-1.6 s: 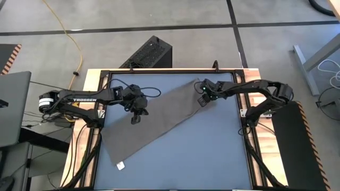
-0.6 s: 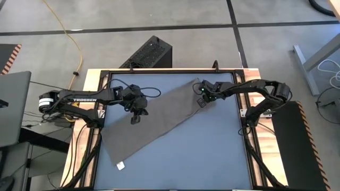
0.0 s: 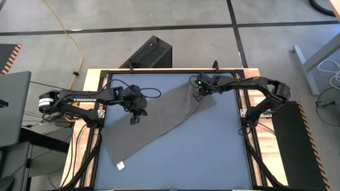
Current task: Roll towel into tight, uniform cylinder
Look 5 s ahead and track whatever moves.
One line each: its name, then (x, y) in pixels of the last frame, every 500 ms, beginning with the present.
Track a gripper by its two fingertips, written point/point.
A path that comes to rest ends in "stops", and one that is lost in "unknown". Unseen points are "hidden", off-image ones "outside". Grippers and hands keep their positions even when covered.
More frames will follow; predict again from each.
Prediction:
grey towel: (154, 121) (155, 120) (155, 120) (159, 117) stops
robot's left gripper: (148, 115)/(148, 115) (146, 117)/(146, 117) (145, 123)/(145, 123) (145, 122)/(145, 122) (146, 123)/(146, 123) (145, 123)/(145, 123) (144, 127)/(144, 127) stops
robot's right gripper: (200, 91)/(202, 89) (198, 77)/(200, 76) (201, 82)/(202, 81) (197, 75)/(198, 75) (207, 91)/(209, 90) (213, 93)/(215, 92) (210, 90)/(212, 89) (199, 74)/(200, 73) (191, 69)/(192, 68) (207, 84)/(208, 84) (208, 88)/(209, 87)

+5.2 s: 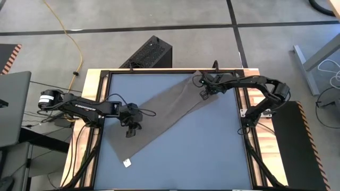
grey towel: (159, 116) (160, 116) (161, 115) (163, 112) (163, 111) (164, 110) (166, 108) (167, 108) (168, 111) (163, 115) (164, 113)
robot's left gripper: (142, 129)/(142, 129) (142, 129)/(142, 129) (141, 130)/(141, 130) (138, 122)/(138, 122) (141, 115)/(141, 115) (140, 106)/(140, 106) (138, 97)/(138, 97) (148, 115)/(148, 115) (145, 125)/(145, 125) (136, 123)/(136, 123) (135, 122)/(135, 122)
robot's right gripper: (210, 90)/(212, 89) (213, 94)/(215, 93) (216, 96)/(219, 94) (216, 94)/(221, 90) (197, 96)/(202, 93) (189, 108)/(193, 104) (190, 113)/(194, 109) (193, 103)/(197, 99) (195, 108)/(199, 105) (195, 105)/(199, 101) (201, 101)/(206, 97)

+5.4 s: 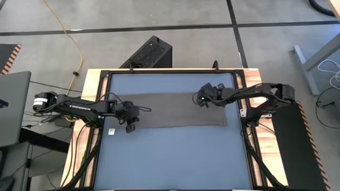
grey towel: (168, 110) (168, 110) (168, 110) (166, 107) (166, 107) (167, 108) (167, 108) (167, 108) (168, 109) (169, 114) (167, 123)
robot's left gripper: (140, 120)/(140, 120) (150, 106)/(150, 106) (160, 100)/(160, 100) (158, 96)/(158, 96) (157, 97)/(157, 97) (152, 106)/(152, 106) (150, 101)/(150, 101) (153, 116)/(153, 116) (152, 122)/(152, 122) (146, 127)/(146, 127) (149, 139)/(149, 139)
robot's right gripper: (203, 94)/(209, 90) (206, 106)/(211, 102) (212, 101)/(217, 97) (213, 96)/(218, 92) (204, 111)/(208, 106) (209, 118)/(213, 114) (208, 118)/(212, 113) (207, 112)/(211, 108) (203, 120)/(207, 115) (204, 122)/(207, 117) (209, 126)/(212, 121)

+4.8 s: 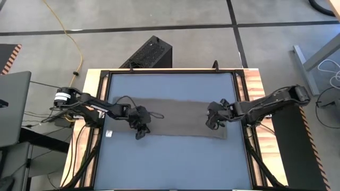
grey towel: (168, 118) (165, 130) (170, 132) (176, 126) (180, 129) (173, 125) (166, 120) (163, 119) (164, 121) (165, 123) (165, 124)
robot's left gripper: (149, 133)/(149, 133) (150, 129)/(150, 129) (152, 125)/(152, 125) (156, 110)/(156, 110) (160, 113)/(160, 113) (166, 128)/(166, 128) (157, 119)/(157, 119) (161, 118)/(161, 118) (176, 143)/(176, 143) (172, 152)/(172, 152) (165, 124)/(165, 124)
robot's right gripper: (207, 116)/(210, 111) (208, 144)/(210, 139) (209, 139)/(209, 132) (216, 139)/(218, 134) (211, 151)/(212, 144) (204, 143)/(205, 137) (196, 135)/(198, 128) (184, 136)/(185, 129) (201, 141)/(202, 135) (200, 144)/(201, 138) (190, 137)/(192, 130)

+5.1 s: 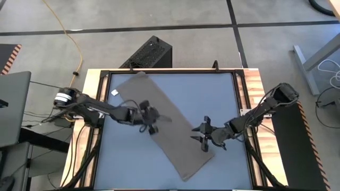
grey towel: (165, 125) (165, 125) (168, 125) (174, 127) (174, 129) stops
robot's left gripper: (160, 117)/(160, 117) (149, 96)/(149, 96) (160, 97)/(160, 97) (175, 98)/(175, 98) (175, 110)/(175, 110) (178, 155)/(178, 155) (179, 173)/(178, 178) (178, 164)/(177, 169) (184, 164)/(182, 169) (179, 143)/(179, 148) (177, 142)/(178, 147)
robot's right gripper: (191, 137)/(192, 130) (190, 136)/(191, 129) (189, 149)/(190, 143) (188, 155)/(188, 149) (189, 149)/(188, 142) (202, 176)/(199, 168) (209, 183)/(205, 175) (204, 173)/(202, 167) (209, 174)/(209, 173) (203, 166)/(203, 165) (188, 135)/(188, 134)

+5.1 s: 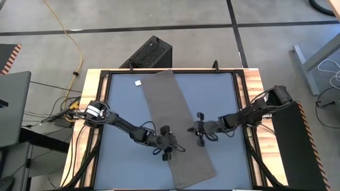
grey towel: (176, 130) (175, 128) (175, 128) (188, 146) (188, 147) (188, 147) (184, 142) (176, 131) stops
robot's left gripper: (177, 142)/(178, 147) (173, 128)/(173, 132) (162, 114)/(164, 118) (173, 133)/(173, 137) (156, 105)/(158, 109) (152, 99)/(154, 102) (148, 94)/(151, 96) (140, 87)/(144, 90) (145, 96)/(147, 99) (173, 141)/(174, 146) (195, 177)/(195, 183)
robot's right gripper: (187, 131)/(187, 130) (183, 124)/(183, 124) (182, 120)/(182, 119) (184, 119)/(184, 119) (183, 107)/(183, 107) (179, 95)/(179, 94) (180, 88)/(180, 88) (194, 120)/(194, 119) (207, 151)/(206, 151) (219, 176)/(219, 175) (223, 176)/(223, 174)

